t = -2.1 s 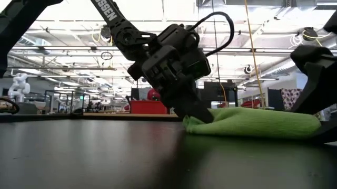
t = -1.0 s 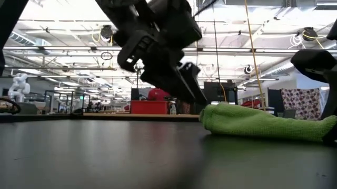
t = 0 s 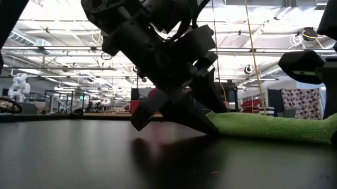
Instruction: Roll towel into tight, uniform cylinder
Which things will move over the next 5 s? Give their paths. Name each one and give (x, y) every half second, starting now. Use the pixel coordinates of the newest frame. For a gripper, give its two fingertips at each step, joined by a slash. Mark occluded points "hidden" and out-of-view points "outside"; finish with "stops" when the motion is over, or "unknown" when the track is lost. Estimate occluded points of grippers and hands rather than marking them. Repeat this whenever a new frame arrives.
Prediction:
green towel: (274, 127) (272, 129) (256, 126) (235, 125) (224, 125) (220, 124) (215, 123) (211, 121) (210, 118) (209, 116) (208, 115)
left gripper: (218, 134)/(227, 115) (217, 134)/(216, 124) (203, 134)/(201, 126) (189, 134)/(186, 126) (176, 134)/(176, 125) (176, 130)/(171, 124) (175, 127)/(165, 123) (174, 123)/(163, 120) (170, 118)/(173, 107) (166, 115)/(180, 98) (166, 122)/(176, 103)
right gripper: (332, 141)/(323, 122) (331, 133)/(324, 117) (308, 106)/(305, 102) (266, 108)/(262, 105) (252, 103)/(244, 97) (255, 114)/(252, 104) (258, 125)/(260, 112) (260, 132)/(267, 118) (258, 121)/(271, 121) (256, 111)/(273, 124) (252, 108)/(270, 123)

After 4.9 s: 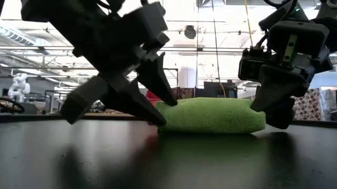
green towel: (209, 115) (208, 115) (211, 118) (215, 118) (222, 119) (227, 117) (229, 117) (228, 117) (224, 119) (220, 120) (217, 119)
left gripper: (165, 123)/(175, 104) (169, 119)/(180, 99) (169, 134)/(180, 111) (176, 134)/(180, 119) (184, 135)/(182, 124) (182, 133)/(179, 124) (183, 131)/(178, 123) (183, 129)/(178, 123) (181, 128)/(176, 121) (180, 121)/(172, 118) (180, 112)/(168, 112)
right gripper: (252, 108)/(270, 123) (252, 108)/(270, 123) (251, 107)/(269, 122) (251, 104)/(269, 122) (277, 98)/(276, 124) (297, 131)/(281, 100) (325, 91)/(291, 67) (322, 74)/(282, 64) (294, 108)/(258, 92) (283, 131)/(263, 109) (274, 134)/(272, 113)

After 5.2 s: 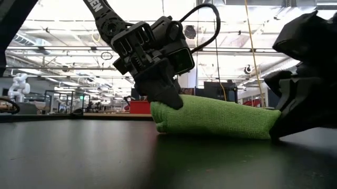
green towel: (216, 118) (234, 122) (255, 120) (251, 114) (254, 114) (256, 114) (254, 115) (232, 115) (196, 116) (179, 116) (175, 117)
left gripper: (180, 108)/(166, 110) (182, 112)/(166, 119) (200, 103)/(203, 98) (197, 112)/(207, 91) (193, 129)/(202, 108) (202, 129)/(204, 111) (202, 130)/(196, 117) (189, 132)/(183, 120) (162, 130)/(158, 120) (143, 126)/(144, 116) (139, 125)/(141, 114)
right gripper: (271, 135)/(276, 114) (300, 139)/(295, 119) (317, 132)/(308, 118) (308, 110)/(320, 130) (305, 102)/(319, 130) (304, 100)/(319, 130) (312, 108)/(313, 125) (324, 120)/(301, 110) (325, 119)/(302, 115) (269, 95)/(255, 89) (235, 106)/(223, 91)

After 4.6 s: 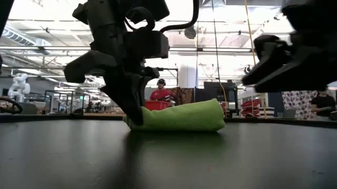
green towel: (176, 117) (174, 117) (172, 119) (171, 120) (171, 118) (174, 114) (176, 111) (176, 111) (176, 114) (180, 116) (188, 116)
left gripper: (140, 125)/(142, 114) (139, 125)/(141, 114) (138, 125)/(141, 114) (139, 125)/(141, 113) (139, 117)/(143, 106) (138, 100)/(144, 91) (136, 83)/(146, 76) (141, 77)/(152, 68) (135, 116)/(146, 105) (144, 133)/(151, 119) (152, 131)/(154, 119)
right gripper: (255, 90)/(243, 82) (229, 110)/(218, 94) (213, 125)/(204, 105) (209, 129)/(205, 114) (207, 125)/(210, 118) (210, 116)/(220, 123) (213, 107)/(230, 128) (213, 105)/(230, 128) (212, 104)/(230, 128) (212, 104)/(230, 128) (242, 85)/(237, 102)

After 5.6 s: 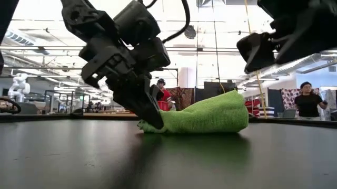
green towel: (197, 115) (195, 115) (192, 118) (187, 118) (184, 116) (186, 114) (191, 114) (193, 116) (197, 119) (202, 118) (200, 116)
left gripper: (162, 128)/(158, 119) (164, 123)/(153, 119) (164, 119)/(150, 119) (162, 119)/(147, 119) (160, 106)/(147, 110) (159, 92)/(156, 94) (160, 96)/(171, 87) (163, 122)/(172, 107) (167, 131)/(170, 118) (175, 128)/(168, 121) (168, 123)/(151, 121)
right gripper: (277, 62)/(246, 72) (243, 105)/(226, 93) (237, 123)/(222, 104) (222, 131)/(214, 109) (220, 129)/(220, 114) (223, 127)/(233, 120) (231, 125)/(247, 125) (230, 124)/(247, 126) (231, 123)/(247, 124) (242, 111)/(237, 108) (256, 100)/(238, 97)

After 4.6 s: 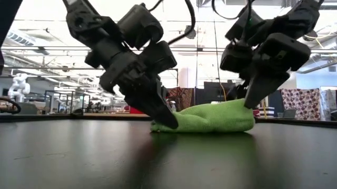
green towel: (204, 118) (199, 115) (195, 115) (187, 116) (186, 118) (190, 120) (193, 121) (191, 119) (182, 114) stops
left gripper: (176, 128)/(168, 121) (165, 122)/(147, 121) (167, 116)/(144, 124) (163, 110)/(141, 117) (161, 111)/(141, 116) (160, 116)/(142, 120) (159, 119)/(144, 121) (158, 114)/(150, 114) (158, 90)/(156, 91) (157, 75)/(158, 73) (148, 25)/(145, 23)
right gripper: (246, 107)/(232, 102) (259, 98)/(240, 96) (247, 109)/(229, 96) (227, 124)/(220, 109) (223, 128)/(224, 117) (230, 125)/(238, 122) (234, 123)/(246, 125) (235, 118)/(244, 119) (241, 94)/(232, 89) (237, 73)/(228, 70) (247, 44)/(240, 35)

